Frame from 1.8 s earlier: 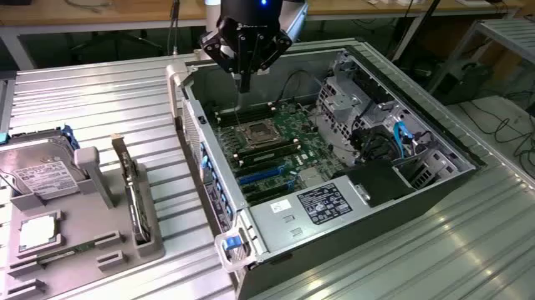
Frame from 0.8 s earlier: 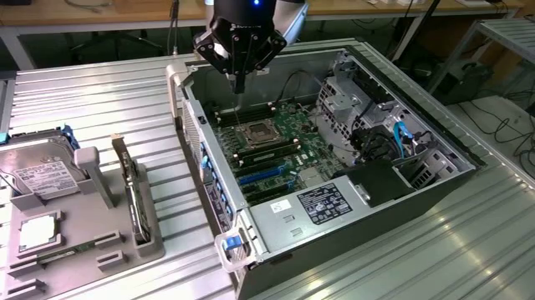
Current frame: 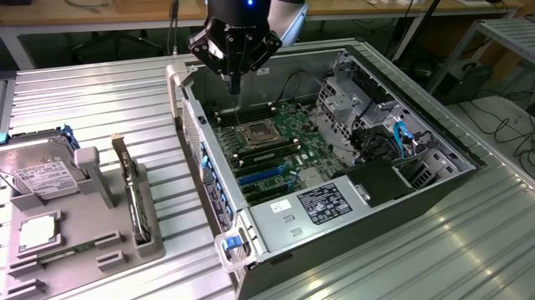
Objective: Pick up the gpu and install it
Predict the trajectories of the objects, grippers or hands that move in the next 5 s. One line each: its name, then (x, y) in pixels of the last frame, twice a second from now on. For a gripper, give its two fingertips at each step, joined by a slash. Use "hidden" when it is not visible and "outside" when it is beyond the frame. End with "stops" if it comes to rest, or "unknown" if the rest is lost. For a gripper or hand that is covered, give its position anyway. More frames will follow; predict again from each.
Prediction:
gripper: (234, 91)/(233, 91) (230, 92)/(230, 92) (226, 93)/(226, 93) (221, 94)/(221, 94) (216, 95)/(215, 95) (207, 97)/(207, 97) (201, 99)/(200, 99) (193, 102)/(193, 102) (186, 106)/(186, 106) (179, 109)/(178, 109) (170, 113)/(170, 113)

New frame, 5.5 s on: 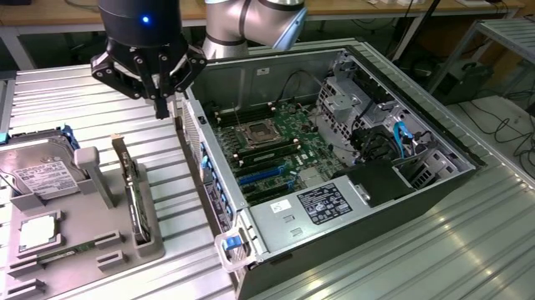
gripper: (164, 115)/(163, 115) (153, 117)/(153, 117) (141, 121)/(140, 121) (131, 124)/(130, 124) (122, 128)/(121, 128) (112, 131)/(111, 131) (103, 135)/(102, 135) (98, 137)/(97, 137) stops

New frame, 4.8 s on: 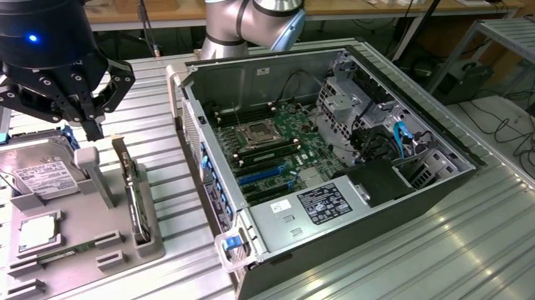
gripper: (98, 137)/(97, 137) (105, 135)/(89, 138) (116, 131)/(77, 140) (120, 135)/(76, 145) (122, 142)/(79, 152) (124, 146)/(82, 157) (125, 150)/(84, 161) (127, 156)/(86, 166) (129, 161)/(89, 172) (130, 167)/(91, 178) (133, 174)/(94, 185)

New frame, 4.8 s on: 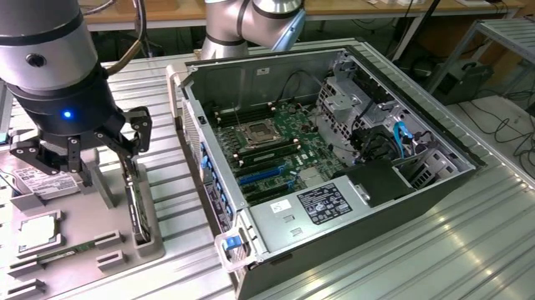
gripper: (132, 172)/(93, 183) (134, 177)/(96, 188) (138, 183)/(100, 194) (142, 187)/(106, 198) (145, 190)/(109, 200) (146, 193)/(111, 203) (147, 195)/(113, 205) (148, 198)/(115, 208) (149, 201)/(116, 211) (151, 203)/(119, 213) (150, 204)/(122, 213)

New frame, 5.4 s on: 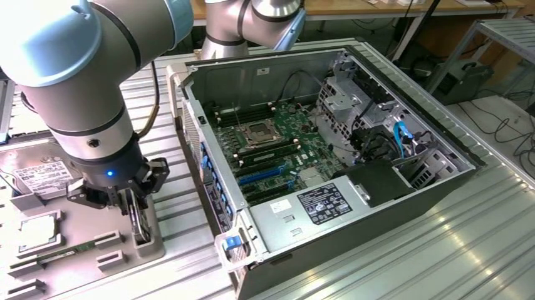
graphics card: (133, 193) (132, 193) (132, 192) (131, 190) (129, 188) (127, 186) (126, 184) (124, 182) (123, 180) stops
gripper: (145, 206)/(128, 212) (142, 207)/(131, 211) (141, 206)/(130, 210) (140, 204)/(129, 207) (140, 201)/(128, 205) (139, 199)/(127, 203) (138, 196)/(126, 200) (137, 194)/(125, 198) (136, 192)/(124, 195) (135, 189)/(123, 193) (135, 188)/(122, 191)

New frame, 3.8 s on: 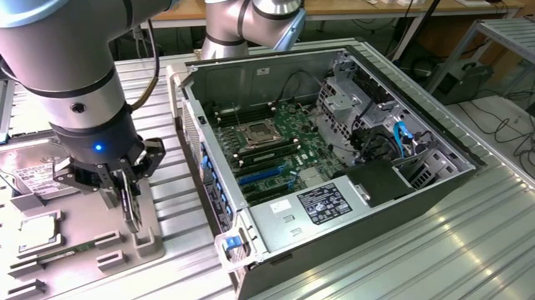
graphics card: (124, 181) (123, 179) (122, 178) (122, 176) (121, 175) (120, 173) (119, 172) (118, 170) (117, 169) (116, 166) (114, 163)
gripper: (136, 193)/(124, 196) (136, 190)/(123, 194) (135, 188)/(123, 192) (135, 187)/(122, 190) (134, 185)/(121, 189) (133, 184)/(121, 188) (133, 183)/(120, 186) (132, 180)/(119, 184) (131, 178)/(118, 181) (130, 175)/(116, 179) (129, 172)/(115, 176)

